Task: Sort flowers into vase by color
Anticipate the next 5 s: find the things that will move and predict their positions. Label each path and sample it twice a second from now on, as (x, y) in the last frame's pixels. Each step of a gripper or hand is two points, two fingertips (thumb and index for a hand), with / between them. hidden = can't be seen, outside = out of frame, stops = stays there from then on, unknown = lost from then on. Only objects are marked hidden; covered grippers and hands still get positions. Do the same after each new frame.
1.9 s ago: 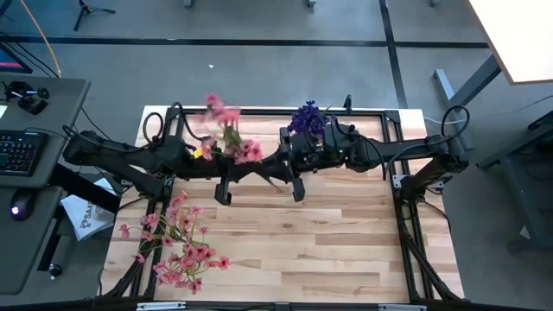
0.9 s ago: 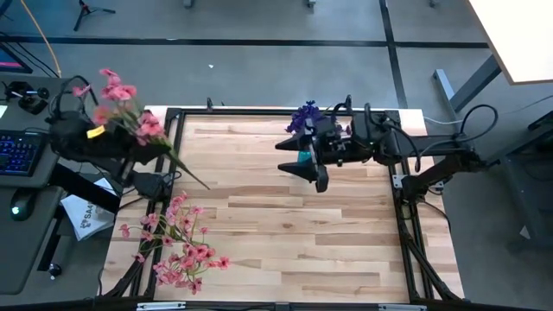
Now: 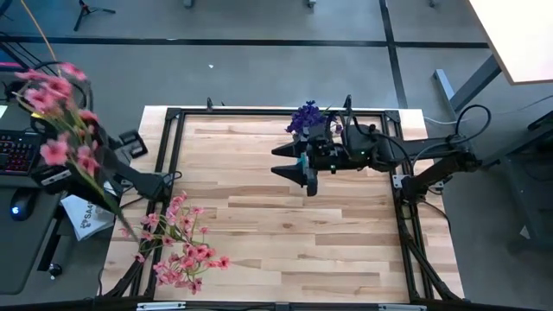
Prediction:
pink flower bunch: (69, 136) (100, 169) (115, 190) (120, 203) (124, 217) (135, 220) (146, 220) (153, 224) (161, 227) (161, 233) (154, 244)
robot's left gripper: (102, 186)/(102, 186) (136, 237)/(136, 237) (144, 232)/(144, 232) (107, 241)/(107, 241) (142, 246)/(142, 246) (162, 240)/(162, 240) (174, 233)/(174, 233) (174, 237)/(174, 237) (182, 240)/(182, 240) (184, 241)/(182, 246) (180, 243)/(172, 258)
robot's right gripper: (271, 170)/(271, 154) (274, 188)/(274, 171) (282, 210)/(281, 192) (275, 193)/(278, 177) (263, 188)/(268, 175) (261, 183)/(266, 169) stops

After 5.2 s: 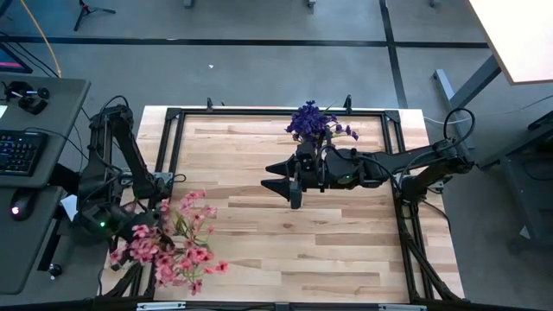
pink flower bunch: (151, 249) (144, 251) (146, 255) (149, 256) (149, 255) (140, 254) (141, 254) (125, 267) (131, 264) stops
pink flower bunch: (181, 245) (166, 252) (163, 254) (162, 255) (161, 255) (161, 255) (156, 255) (150, 256) (156, 256) stops
robot's left gripper: (174, 248)/(164, 263) (156, 248)/(143, 259) (159, 251)/(146, 264) (167, 250)/(155, 263) (169, 247)/(158, 261) (144, 258)/(128, 265) (153, 255)/(143, 266) (128, 265)/(118, 275) (118, 265)/(108, 273) (86, 256)/(81, 261) (118, 223)/(102, 218)
robot's right gripper: (261, 182)/(266, 170) (261, 182)/(266, 170) (252, 186)/(254, 174) (196, 217)/(197, 204) (185, 224)/(185, 211) (187, 234)/(187, 223) (188, 240)/(187, 230) (189, 240)/(187, 230) (191, 247)/(189, 238) stops

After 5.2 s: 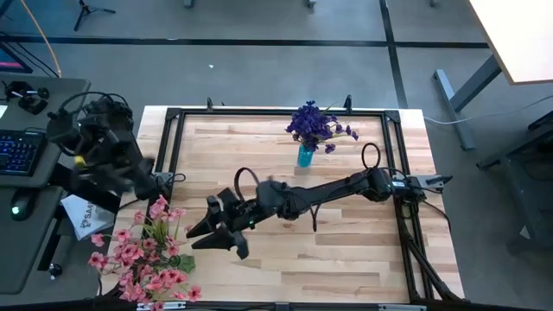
robot's left gripper: (150, 192)/(131, 196) (177, 151)/(172, 164) (176, 141)/(175, 144) (216, 174)/(216, 174) (215, 167)/(215, 167) (216, 169)/(216, 169) (218, 177)/(218, 177) (218, 177)/(218, 177) (219, 173)/(219, 173) (219, 173)/(219, 173) (213, 171)/(213, 171)
robot's right gripper: (192, 245)/(188, 236) (208, 227)/(198, 218) (215, 216)/(204, 207) (216, 210)/(204, 203) (216, 221)/(207, 213) (250, 218)/(248, 212) (303, 223)/(303, 223) (324, 195)/(324, 195) (330, 182)/(330, 182) (337, 184)/(337, 184) (343, 184)/(343, 184)

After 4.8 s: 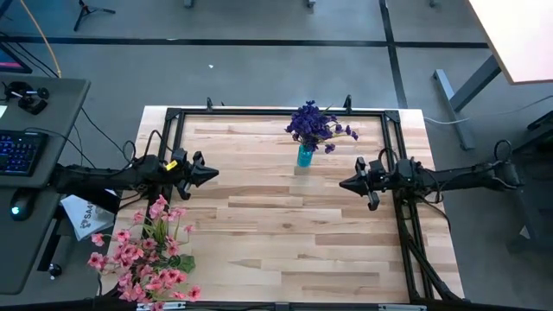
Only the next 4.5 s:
human hand: outside outside outside outside outside outside (6, 224)/(28, 217) (3, 204)/(25, 192) (2, 209)/(19, 189) (2, 211)/(17, 190)
robot's right gripper: (338, 185)/(338, 185) (350, 180)/(350, 180) stops

